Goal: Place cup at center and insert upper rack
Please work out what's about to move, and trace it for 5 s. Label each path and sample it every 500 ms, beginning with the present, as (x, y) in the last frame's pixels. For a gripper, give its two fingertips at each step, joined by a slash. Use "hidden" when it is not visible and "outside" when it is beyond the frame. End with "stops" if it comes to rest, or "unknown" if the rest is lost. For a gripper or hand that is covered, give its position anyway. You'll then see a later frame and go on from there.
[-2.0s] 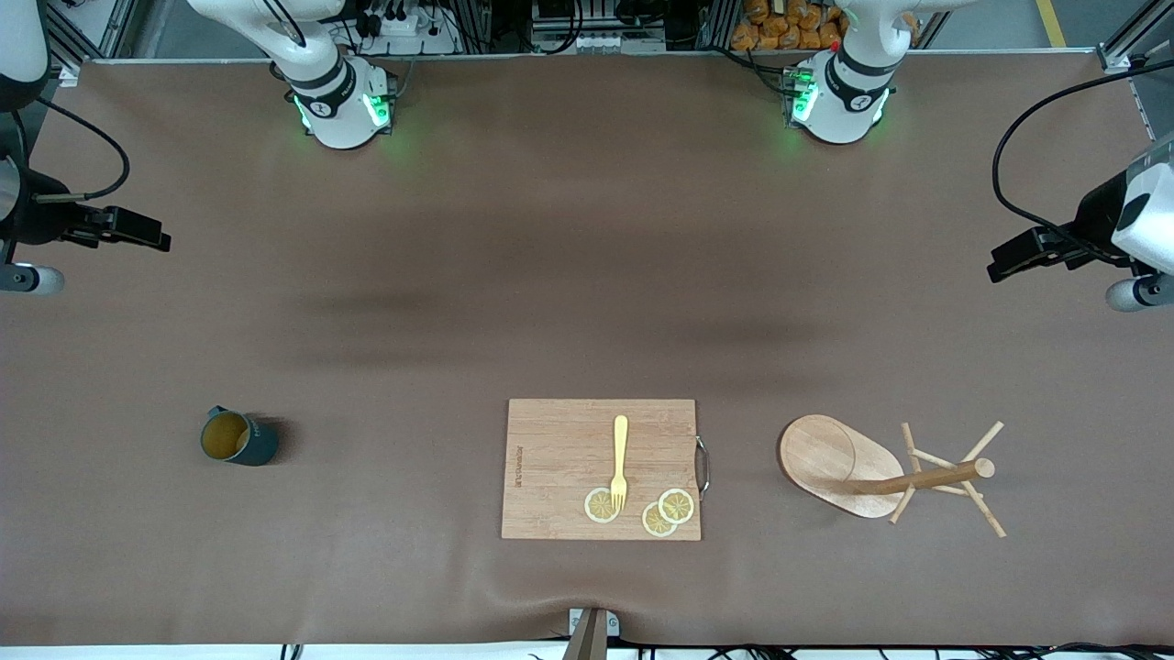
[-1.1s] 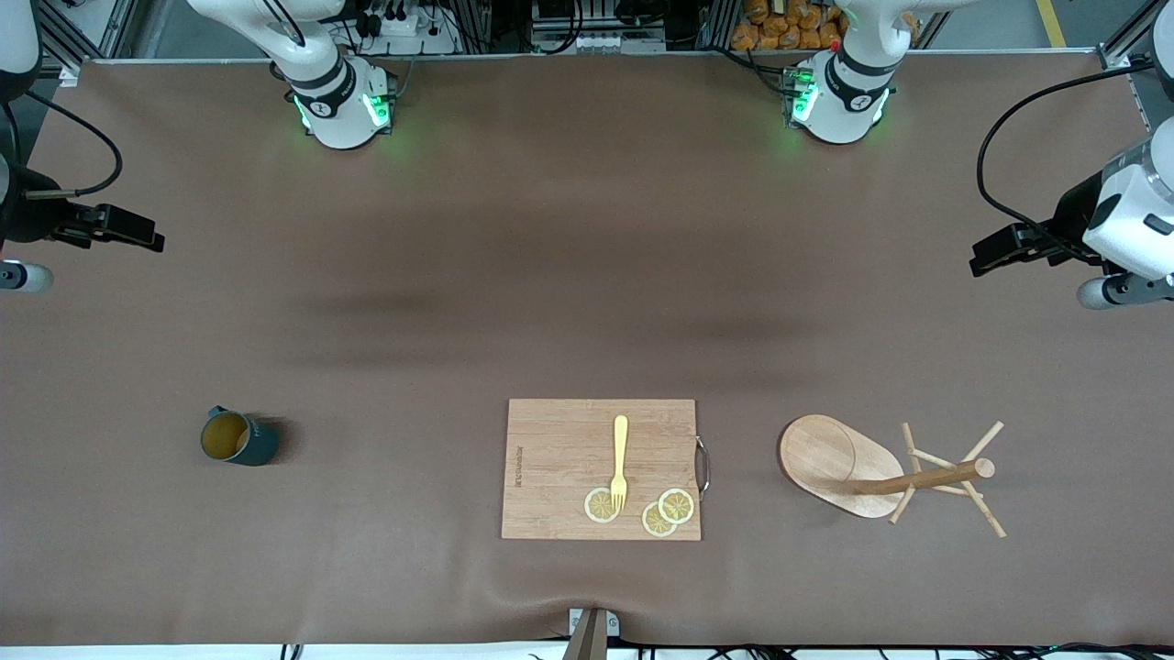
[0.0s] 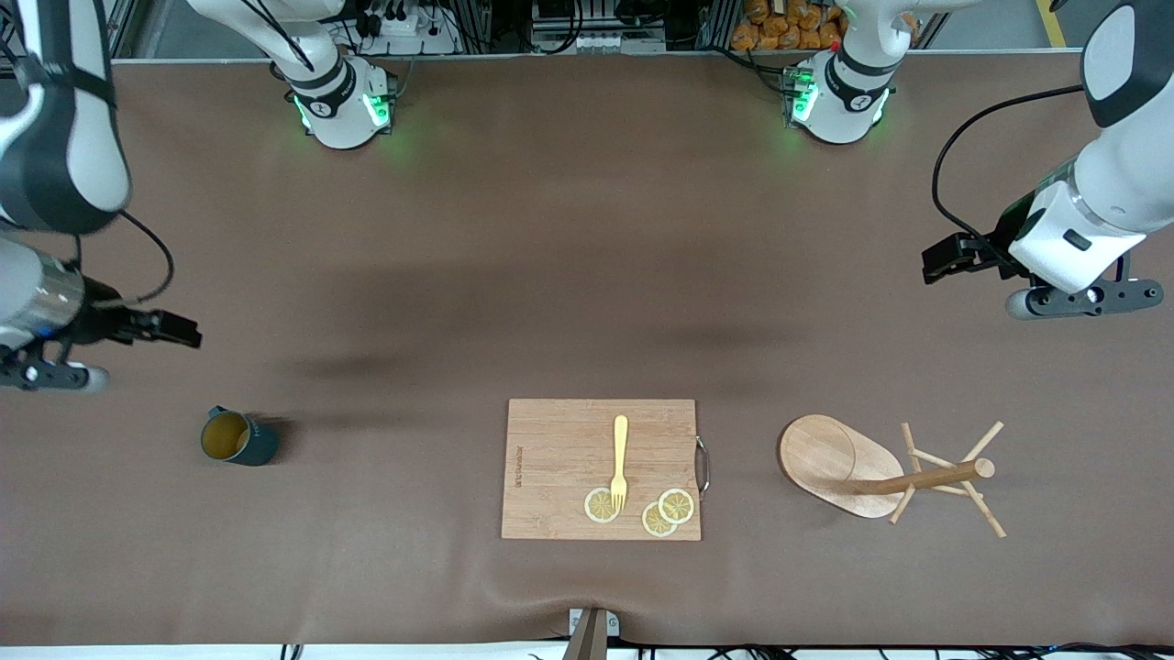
dark teal mug: (238, 436) (238, 436) (238, 436) (238, 436) (238, 436) (239, 438) (258, 445) (321, 436) (389, 420) (502, 367) (581, 302)
robot's right gripper: (135, 338)/(196, 341) (184, 400)/(242, 401) (212, 436)/(268, 430) (225, 439)/(278, 432) (230, 447)/(283, 433) (250, 444)/(263, 439) (259, 443)/(262, 442) (317, 437)/(319, 436) (405, 413)/(407, 412) (512, 361)/(514, 360) (591, 295)/(593, 294)

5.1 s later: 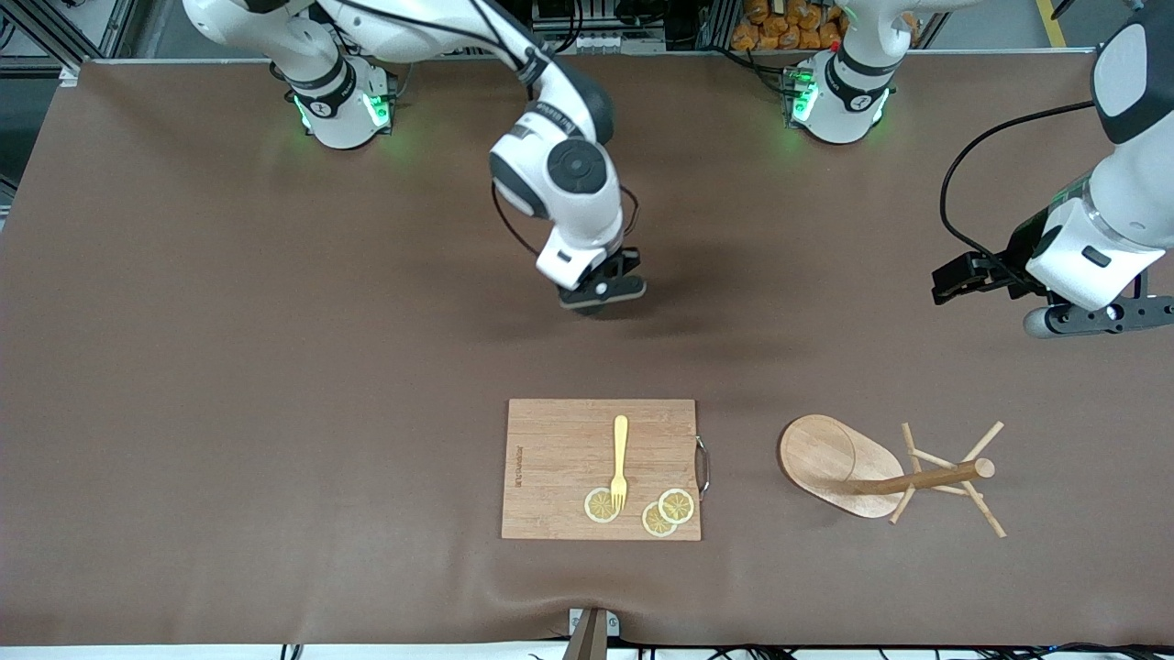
dark teal mug: (594, 290) (614, 251) (623, 237) stops
robot's left gripper: (937, 299)/(1006, 293) (931, 306)/(998, 300) (927, 311)/(994, 305) (933, 313)/(1001, 307) (933, 313)/(1001, 307) (933, 313)/(1001, 307) (913, 309)/(981, 306) (826, 295)/(890, 277) (746, 268)/(807, 240) (750, 267)/(809, 236) (663, 219)/(710, 177)
robot's right gripper: (601, 283)/(603, 283) (631, 242)/(633, 241) (642, 229)/(644, 228) (639, 231)/(641, 231) (637, 232)/(647, 230) (633, 233)/(663, 228) (590, 228)/(646, 223) (410, 223)/(479, 225) (220, 268)/(294, 266) (115, 286)/(188, 285) (88, 302)/(160, 302)

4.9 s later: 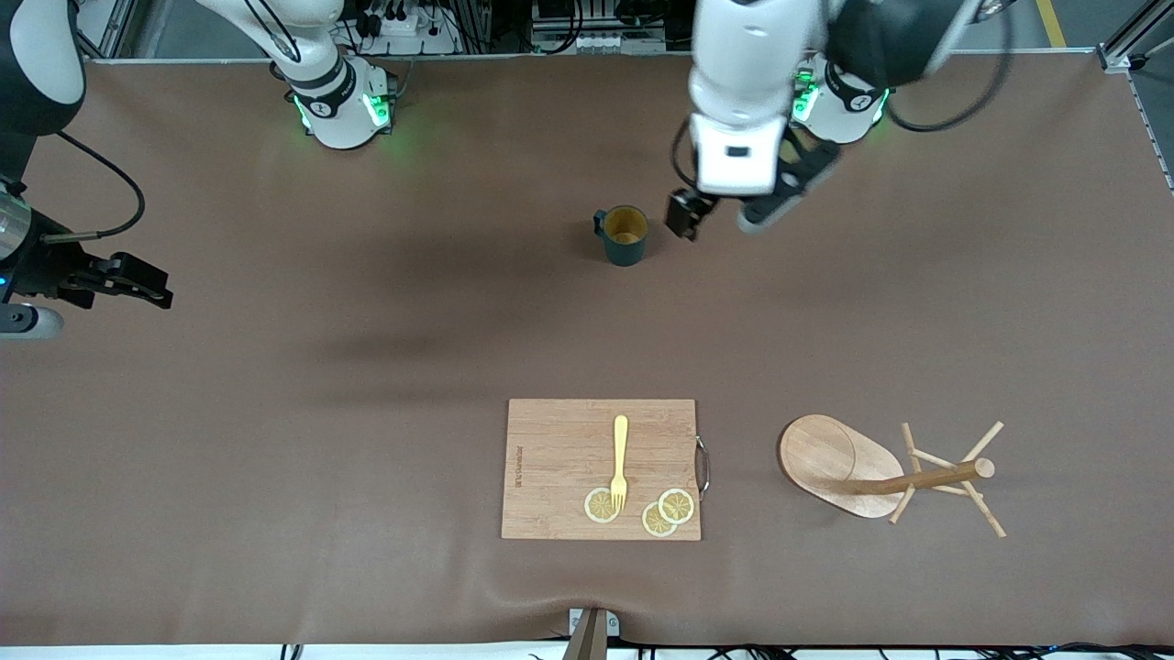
dark teal mug: (622, 235) (622, 235) (622, 235) (622, 235) (622, 235) (622, 235) (622, 235) (615, 240) (606, 240) (604, 254) (609, 273)
robot's left gripper: (688, 233)/(738, 193) (614, 199)/(658, 159) (577, 196)/(613, 156) (567, 206)/(596, 168) (582, 228)/(607, 191) (589, 239)/(613, 201) (593, 235)/(611, 207) (600, 225)/(605, 217) (594, 224)/(600, 216) (578, 221)/(585, 212) (578, 247)/(585, 237)
robot's right gripper: (94, 302)/(166, 302) (66, 302)/(138, 304) (42, 306)/(115, 308) (52, 308)/(125, 308) (60, 310)/(135, 310) (58, 313)/(133, 314) (102, 307)/(166, 305) (101, 292)/(164, 291) stops

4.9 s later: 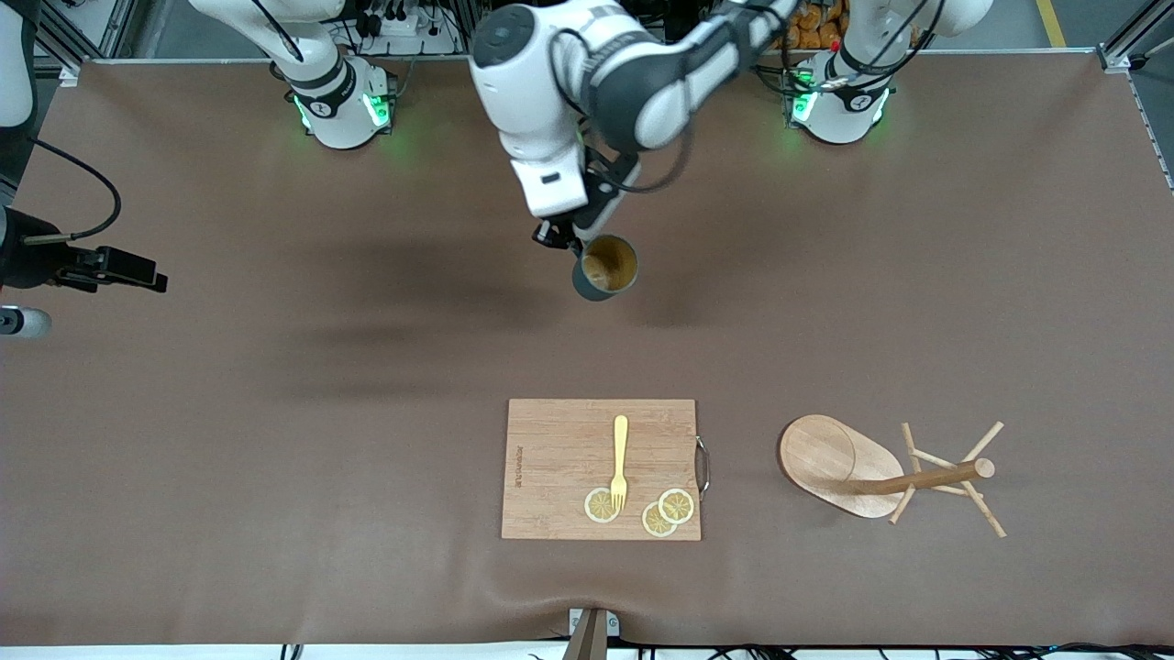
dark teal mug: (604, 268) (652, 314) (712, 351) (773, 390) (826, 418) (857, 425) (880, 423) (891, 423) (896, 425) (901, 427) (906, 428)
robot's left gripper: (576, 243)/(583, 233) (623, 281)/(630, 270) (694, 317)/(700, 305) (773, 355)/(775, 342) (837, 392)/(836, 378) (877, 395)/(875, 382) (895, 395)/(893, 383) (914, 397)/(910, 385) (909, 399)/(906, 388) (920, 400)/(916, 388) (919, 401)/(915, 391)
robot's right gripper: (99, 285)/(163, 285) (101, 285)/(165, 285) (97, 286)/(162, 286) (77, 286)/(146, 287) (75, 288)/(144, 289) (76, 289)/(146, 289) stops

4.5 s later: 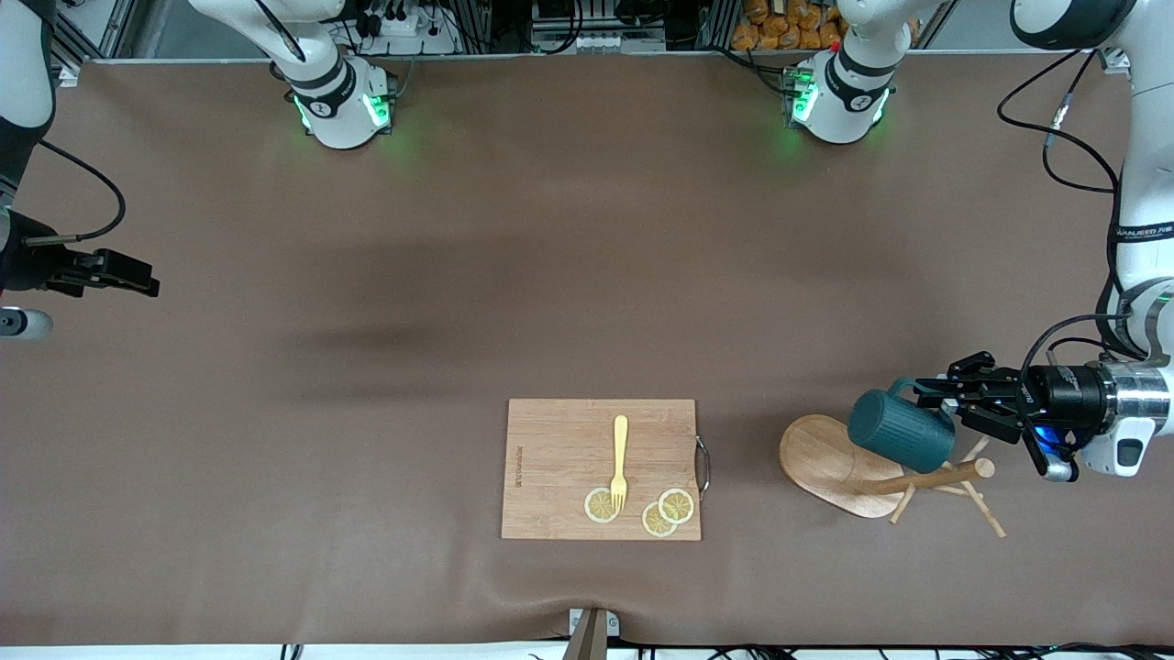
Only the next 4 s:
dark teal mug: (901, 427) (906, 428) (911, 428) (915, 431) (912, 468) stops
robot's left gripper: (920, 400)/(916, 388) (919, 401)/(915, 391) (922, 400)/(918, 389) (934, 402)/(929, 391) (937, 405)/(931, 388) (959, 421)/(939, 374) (973, 393)/(967, 352) (977, 337)/(1014, 310) (982, 262)/(1054, 251)

